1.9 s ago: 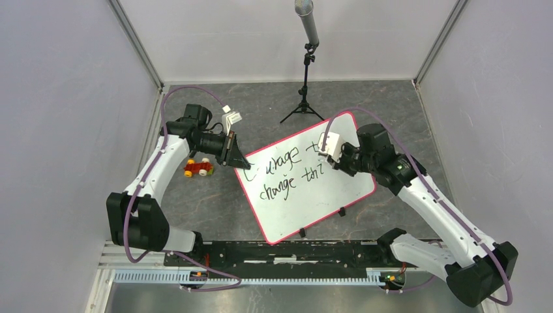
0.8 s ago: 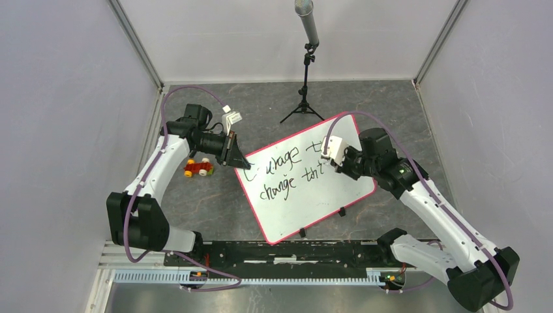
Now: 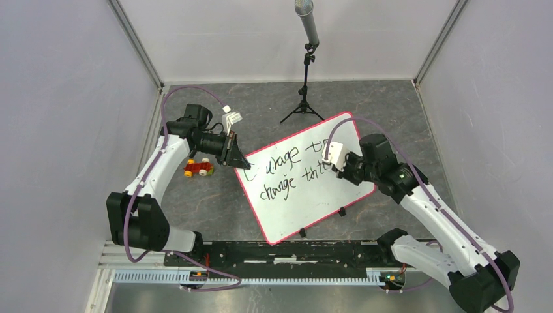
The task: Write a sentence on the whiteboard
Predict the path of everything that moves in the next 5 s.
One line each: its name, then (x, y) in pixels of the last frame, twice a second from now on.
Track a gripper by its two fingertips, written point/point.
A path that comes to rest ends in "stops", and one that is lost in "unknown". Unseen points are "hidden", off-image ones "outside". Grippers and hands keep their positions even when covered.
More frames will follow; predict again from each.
robot's right gripper: (337, 170)/(338, 169) (337, 166)/(338, 164) (339, 165)/(340, 164) (341, 169)/(342, 167) (345, 161)/(345, 160) (340, 162)/(341, 160) (343, 165)/(344, 163) (344, 158)/(345, 157) (344, 158)/(345, 157) (344, 166)/(345, 165) (341, 176)/(341, 174)

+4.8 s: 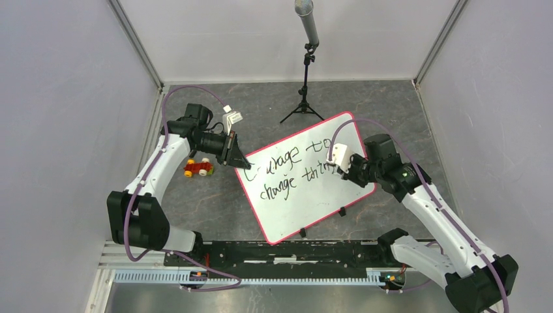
white marker pen: (341, 171) (344, 162) (345, 157) (344, 155) (343, 157) (342, 161) (343, 165) stops
robot's right gripper: (343, 174)/(344, 172) (341, 165)/(342, 164) (350, 158)/(351, 156) (349, 157)/(349, 155) (346, 159)/(347, 158) (349, 161)/(350, 160) (353, 164)/(354, 162) (348, 173)/(349, 171) (349, 168)/(349, 167) (358, 167)/(358, 166) (358, 168)/(359, 166)

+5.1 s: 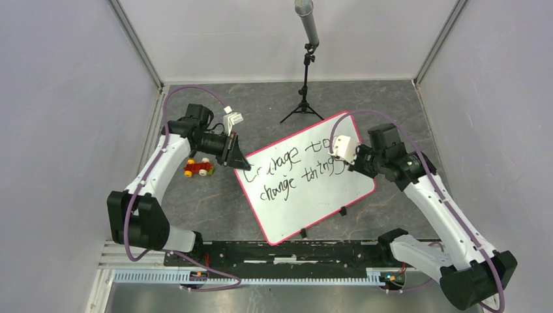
white marker pen: (347, 163) (340, 151) (328, 127) (322, 115) (321, 113) (319, 112) (310, 120) (291, 151) (283, 160) stops
black marker cap: (193, 153) (193, 153) (193, 153) (193, 153) (193, 153) (193, 150) (221, 127) (249, 158) (256, 162) (259, 163) (260, 164)
robot's left gripper: (249, 167)/(251, 168) (228, 133)/(239, 140) (184, 130)/(196, 130) (188, 147)/(196, 147) (190, 153)/(196, 154) (195, 150)/(195, 150) (217, 127)/(217, 127) (248, 160)/(248, 160) (254, 163)/(254, 163) stops
robot's right gripper: (356, 164)/(357, 163) (339, 150)/(340, 148) (329, 116)/(330, 115) (325, 114)/(325, 113) (324, 111)/(324, 109) (322, 111)/(323, 109) (314, 119)/(315, 117) (294, 150)/(294, 149) (286, 159)/(286, 158) stops

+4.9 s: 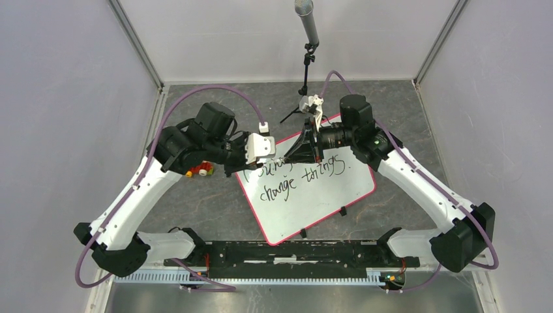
black marker cap: (260, 164) (261, 166) (261, 166) (261, 166) hidden hidden hidden (269, 153) (266, 163) (266, 167) (265, 168)
robot's left gripper: (257, 166)/(257, 166) (257, 167)/(257, 167) (258, 168)/(258, 168) (258, 168)/(258, 168) (262, 165)/(262, 165) (266, 163)/(266, 163) (267, 157)/(269, 165) (250, 150)/(256, 168) (264, 168)/(264, 171) (266, 176)/(267, 178) (258, 156)/(261, 169)

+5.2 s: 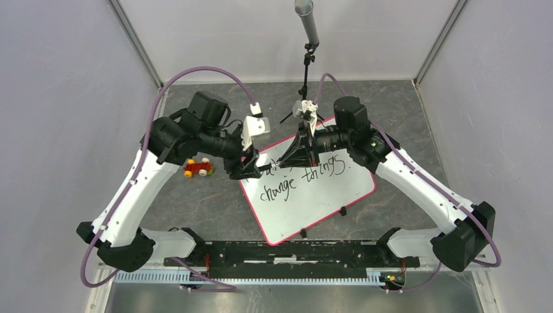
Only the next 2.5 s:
white marker pen: (272, 165) (272, 167) (237, 113) (209, 126) (205, 136) (208, 144)
black marker cap: (264, 168) (264, 169) (227, 126) (203, 135) (202, 145) (206, 154)
robot's left gripper: (259, 158)/(262, 175) (270, 170)/(270, 172) (230, 131)/(230, 131) (200, 142)/(200, 142) (199, 149)/(201, 149) (195, 149)/(200, 149)
robot's right gripper: (279, 163)/(279, 162) (277, 166)/(277, 164) (306, 140)/(311, 121) (354, 127)/(367, 114) (357, 136)/(372, 123) (359, 139)/(374, 125)

